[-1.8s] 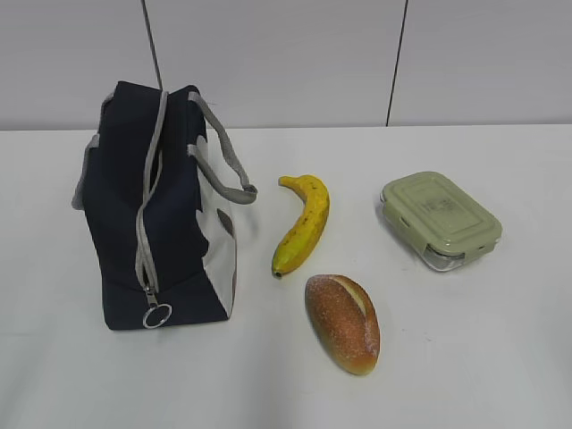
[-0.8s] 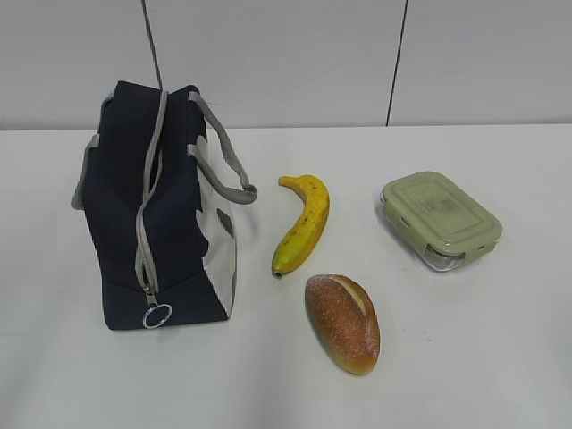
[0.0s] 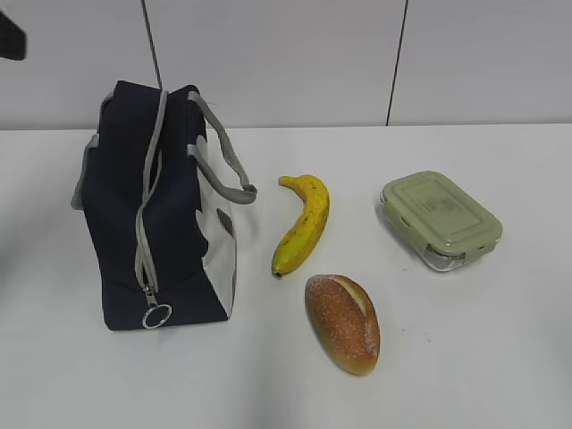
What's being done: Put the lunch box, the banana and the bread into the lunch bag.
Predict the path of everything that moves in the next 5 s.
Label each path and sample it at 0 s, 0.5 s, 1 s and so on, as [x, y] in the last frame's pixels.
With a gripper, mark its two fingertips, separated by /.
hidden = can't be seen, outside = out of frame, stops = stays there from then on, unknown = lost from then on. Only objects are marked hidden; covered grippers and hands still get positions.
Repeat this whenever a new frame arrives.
robot's left gripper: outside/[15, 50] [76, 126]/[117, 110] [96, 133]/[118, 124] [114, 131]/[114, 131] [120, 126]/[120, 125] [122, 126]/[122, 126] [122, 128]/[122, 128] stops
robot's right gripper: outside outside outside outside outside outside outside outside outside [520, 125]/outside [483, 155]/[524, 161]

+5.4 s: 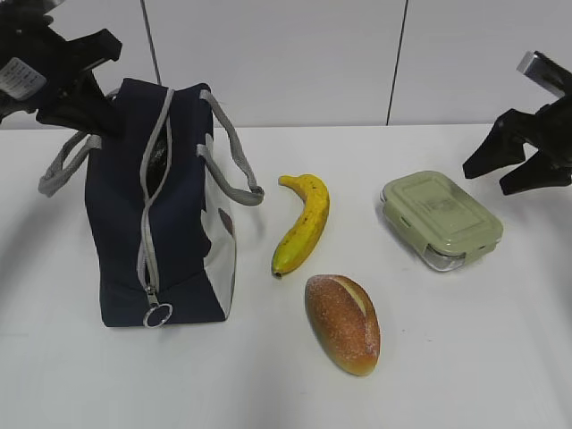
green-lidded glass lunch box: [441, 220] [441, 220] [438, 220] [428, 220] [418, 221] [411, 221] [402, 221] [397, 221] [397, 218] [399, 212] [399, 183]
robot's right gripper: [467, 180]/[499, 190] [458, 201]/[489, 212] [452, 198]/[481, 212] [429, 203]/[456, 217] [432, 203]/[461, 216] [421, 213]/[446, 228] [416, 218]/[433, 231] [414, 215]/[428, 227] [413, 210]/[427, 222] [413, 208]/[427, 220] [418, 180]/[432, 194]

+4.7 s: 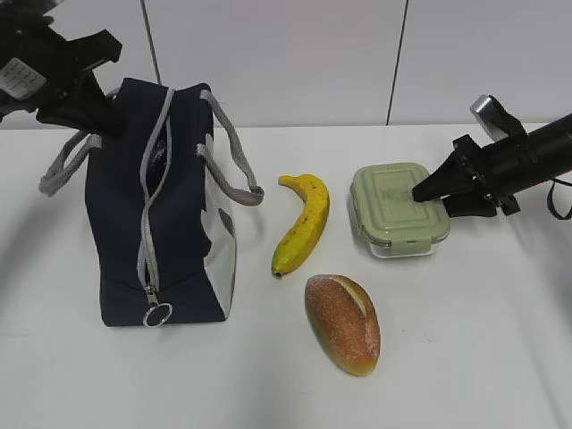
navy lunch bag: [158, 205] [165, 200] [171, 195] [173, 193] [177, 194] [180, 194] [183, 193] [177, 193] stops
green-lidded glass lunch box: [399, 209] [399, 163] [337, 98] [254, 71] [233, 111] [232, 157] [211, 171] [194, 203] [190, 216] [190, 224] [189, 225]
robot's left gripper: [122, 131]/[122, 131] [129, 123]/[129, 123] [143, 112]/[143, 112] [146, 109]/[146, 109] [147, 110]/[147, 110] stops
robot's right gripper: [415, 200]/[429, 213] [418, 157]/[433, 173] [362, 86]/[378, 108] [275, 25]/[295, 55] [254, 106]/[278, 125] [243, 141]/[271, 152] [202, 153]/[235, 160] [172, 181]/[204, 187] [154, 192]/[191, 200] [188, 141]/[228, 141] [264, 75]/[304, 74]

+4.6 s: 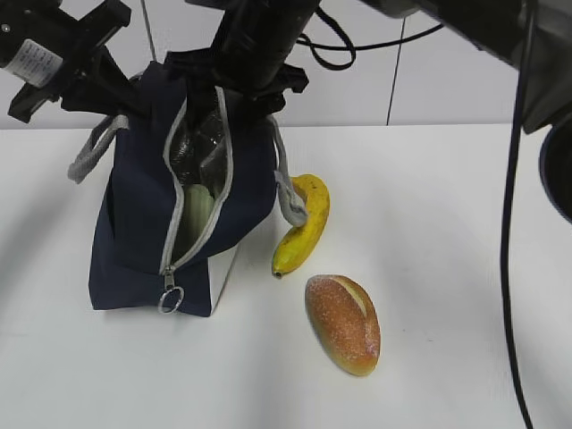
yellow banana: [305, 223] [305, 223] [305, 223] [305, 223] [305, 223] [305, 223] [306, 223] [312, 222] [339, 185] [338, 89] [258, 87]
robot's right gripper: [195, 125]/[235, 124] [286, 76]/[326, 75] [325, 143]/[364, 138] [305, 194]/[348, 190] [295, 189]/[336, 193] [294, 198]/[331, 202] [293, 203]/[330, 207] [298, 208]/[323, 211] [346, 172]/[370, 170] [329, 64]/[354, 68] [238, 85]/[265, 93]

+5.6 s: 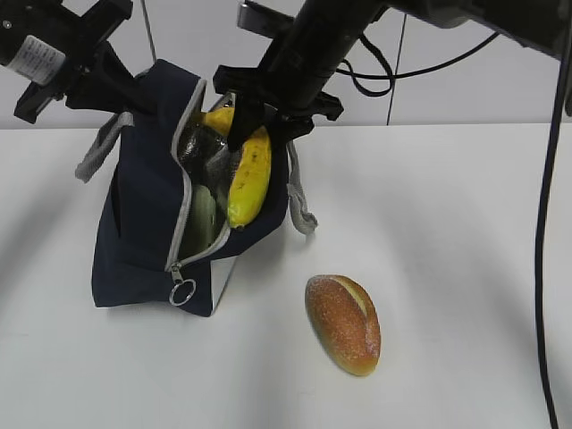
yellow banana: [245, 164] [210, 195] stops
brown bread roll: [342, 324] [342, 324] [342, 324] [342, 324] [342, 324] [342, 324] [341, 324] [349, 315] [294, 248] [239, 181] hidden
robot's right gripper: [235, 147]/[260, 150] [192, 154]/[233, 153] [206, 122]/[250, 117] [287, 148]/[330, 130] [352, 276]/[394, 250] [327, 318]/[372, 293] [316, 329]/[356, 309] [330, 319]/[358, 302] [317, 190]/[349, 175] [217, 126]/[252, 125] [179, 158]/[228, 154]

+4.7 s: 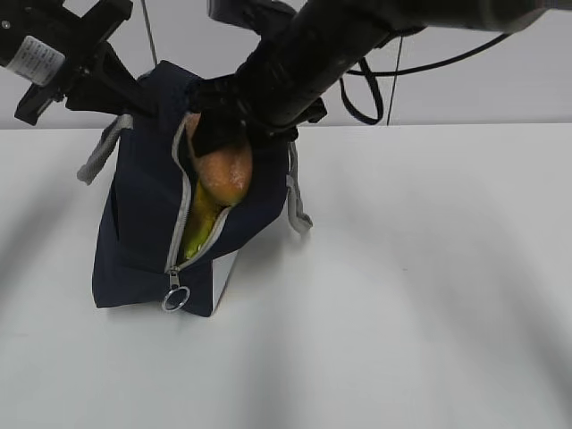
navy lunch bag: [183, 189] [183, 189] [183, 189] [183, 189] [184, 188] [198, 177] [236, 129] [268, 132] [279, 143] [287, 155] [293, 163]
yellow banana: [206, 198] [207, 196] [207, 194] [207, 194] [208, 193] [221, 187] [257, 128] [283, 127] [291, 145] [297, 164] [300, 177]
robot's left gripper: [155, 112]/[155, 112] [156, 112]/[156, 112] [156, 112]/[156, 112] [156, 112]/[156, 112] [156, 112]/[156, 112] [163, 103]/[163, 103] [189, 47]/[189, 47] [220, 70]/[220, 70] [236, 98]/[236, 98] [235, 114]/[241, 101] [197, 79]/[208, 41]
robot's right gripper: [202, 151]/[235, 149] [180, 146]/[230, 139] [253, 129]/[290, 123] [281, 109]/[314, 114] [269, 152]/[289, 157] [273, 130]/[274, 130] [302, 54]/[303, 55] [317, 60]/[317, 60] [321, 100]/[322, 100] [326, 100]/[332, 99] [318, 30]/[357, 29]

